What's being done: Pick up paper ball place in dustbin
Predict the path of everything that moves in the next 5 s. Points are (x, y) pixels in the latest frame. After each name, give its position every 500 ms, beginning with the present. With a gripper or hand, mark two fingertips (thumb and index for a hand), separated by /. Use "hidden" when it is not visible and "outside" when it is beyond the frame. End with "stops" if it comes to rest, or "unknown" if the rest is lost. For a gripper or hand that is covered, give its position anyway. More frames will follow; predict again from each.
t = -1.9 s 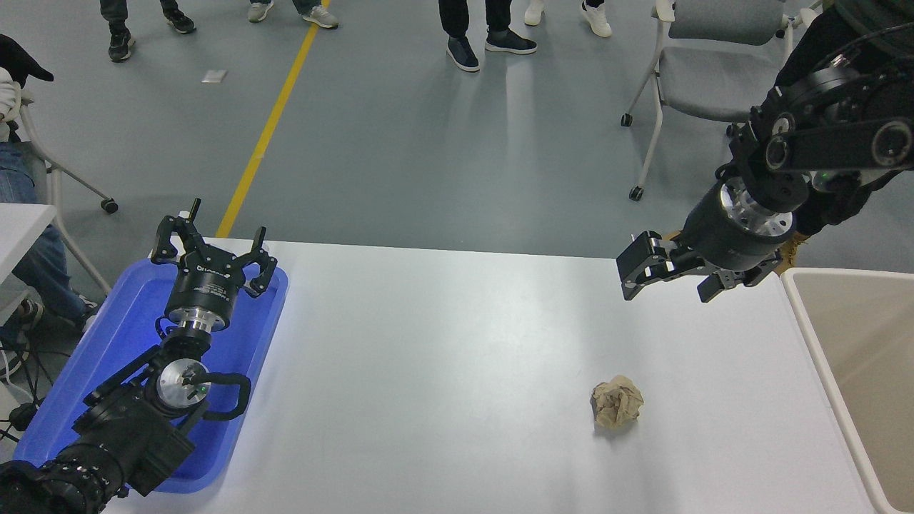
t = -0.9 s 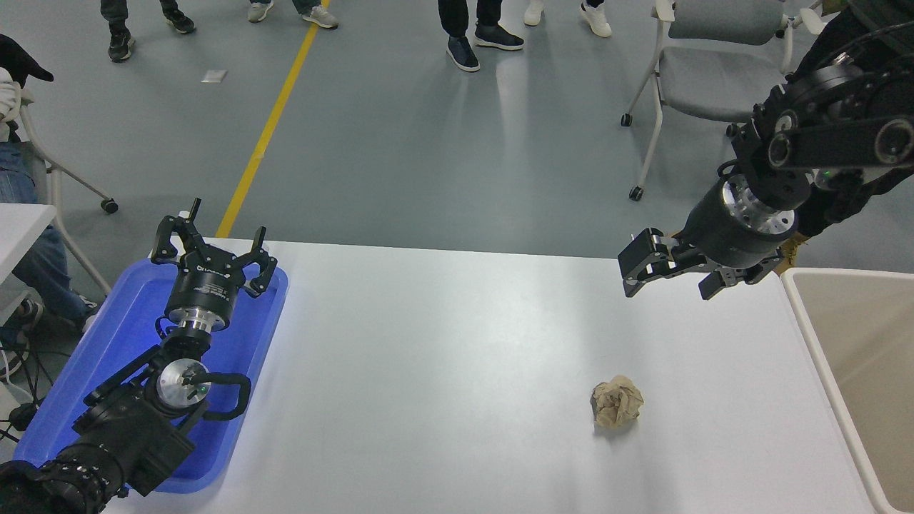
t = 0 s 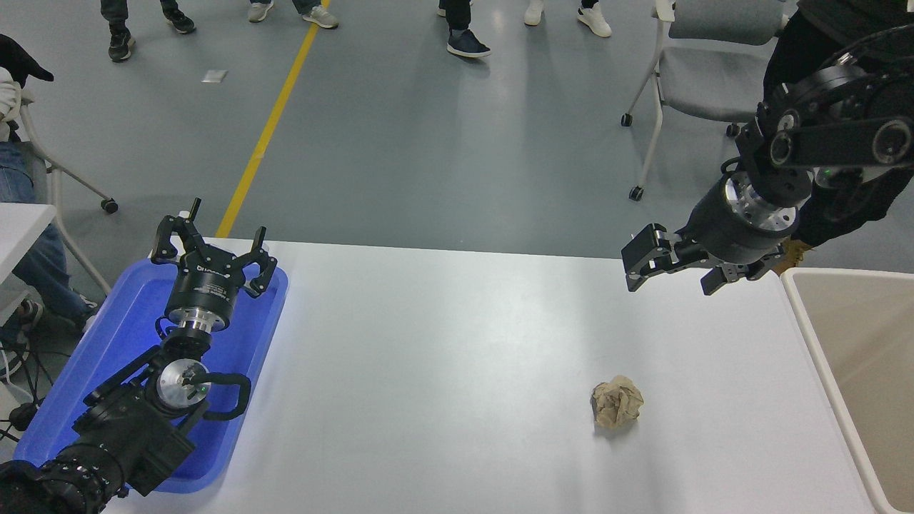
crumpled brown paper ball: (617, 403) (617, 403) (617, 403) (617, 403) (617, 403) (617, 403) (617, 403) (614, 401) (612, 388) (632, 344) (682, 268)
robot's right gripper: (636, 283)/(704, 287) (641, 273)/(709, 278) (630, 299)/(692, 305) (613, 337)/(670, 345) (595, 366)/(650, 375) (591, 375)/(643, 385) (592, 382)/(644, 392) (602, 391)/(627, 394) (610, 382)/(621, 382) (629, 332)/(641, 332) (676, 255)/(690, 256)

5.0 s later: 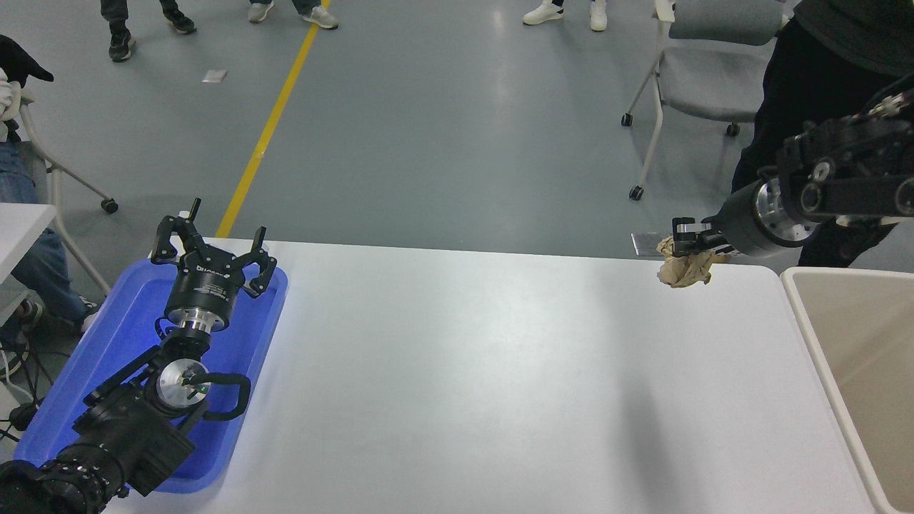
crumpled brown paper ball: (685, 263) (732, 205) (744, 193) (818, 193) (913, 217) hidden hidden (913, 378) (913, 381) hidden hidden
robot's right gripper: (680, 251)/(693, 252) (724, 197)/(739, 199) (736, 180)/(752, 182) (835, 181)/(852, 186) outside outside outside outside outside outside outside

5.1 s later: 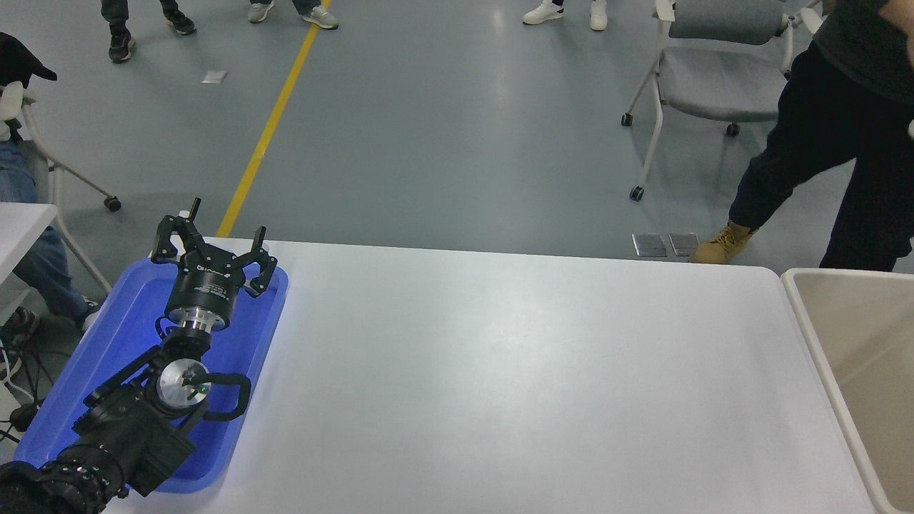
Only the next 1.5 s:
white paper cup: (913, 130) (802, 144) (793, 126) (778, 134)
human hand: outside (811, 139)/(811, 136) (805, 124)/(814, 132) (790, 133)/(797, 141)
robot's right gripper: outside outside/(883, 176) (898, 90)/(838, 140) (794, 169)/(740, 205)

